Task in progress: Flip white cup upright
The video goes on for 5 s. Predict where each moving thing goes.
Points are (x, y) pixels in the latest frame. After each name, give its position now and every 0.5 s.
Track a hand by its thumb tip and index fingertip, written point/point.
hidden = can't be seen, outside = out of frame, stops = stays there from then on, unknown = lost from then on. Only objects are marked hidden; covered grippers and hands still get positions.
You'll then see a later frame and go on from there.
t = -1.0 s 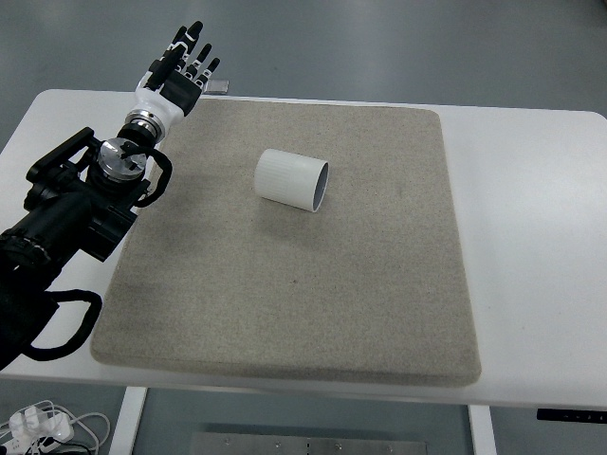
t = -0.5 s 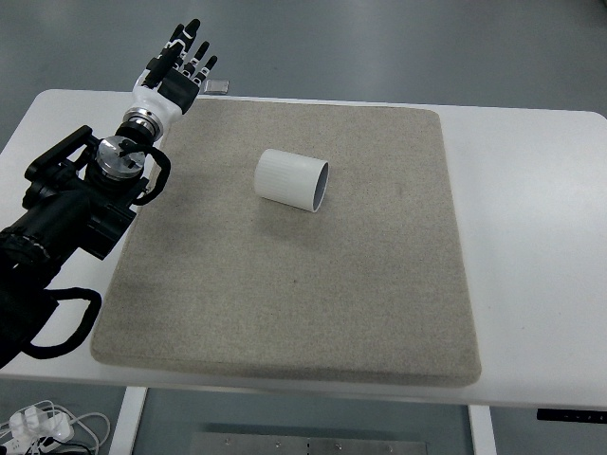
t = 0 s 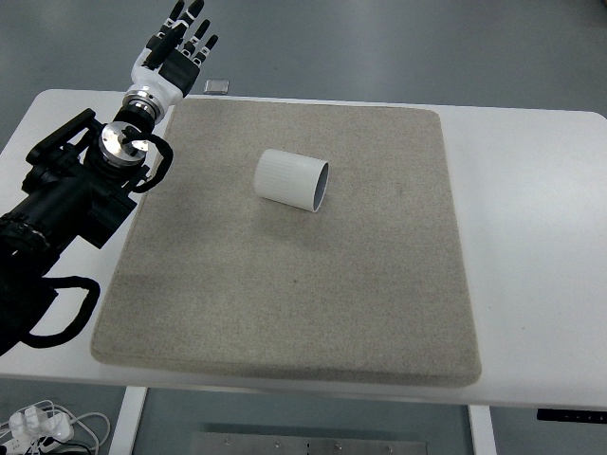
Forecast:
white cup: (291, 180) (291, 180) (291, 180) (291, 180) (291, 181) (291, 182) (290, 183) (288, 182) (305, 142) (314, 107) (303, 91)
black and white robot hand: (183, 27)/(181, 2) (261, 10)/(233, 1) (276, 88)/(288, 43) (282, 153)/(322, 92) (277, 185)/(327, 135) (281, 199)/(333, 155) (284, 212)/(338, 173) (283, 209)/(333, 174) (308, 173)/(348, 125) (322, 130)/(342, 68) (310, 108)/(319, 38)

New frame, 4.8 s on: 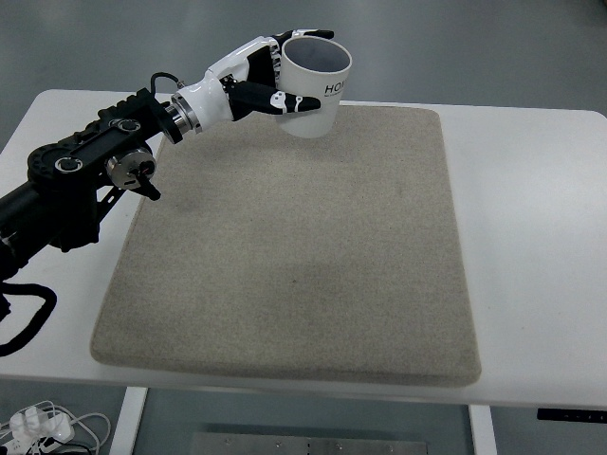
white cup: (313, 86) (289, 99) (294, 140) (299, 165) (301, 165) (295, 171) (292, 177) stops
black and white robot hand: (319, 103)/(332, 34) (299, 116)/(302, 44) (305, 157)/(304, 91) (310, 183)/(308, 120) (312, 182)/(308, 119) (314, 176)/(305, 109) (305, 138)/(289, 66) (264, 82)/(237, 18) (213, 42)/(180, 0) (192, 25)/(167, 4) (184, 46)/(180, 24)

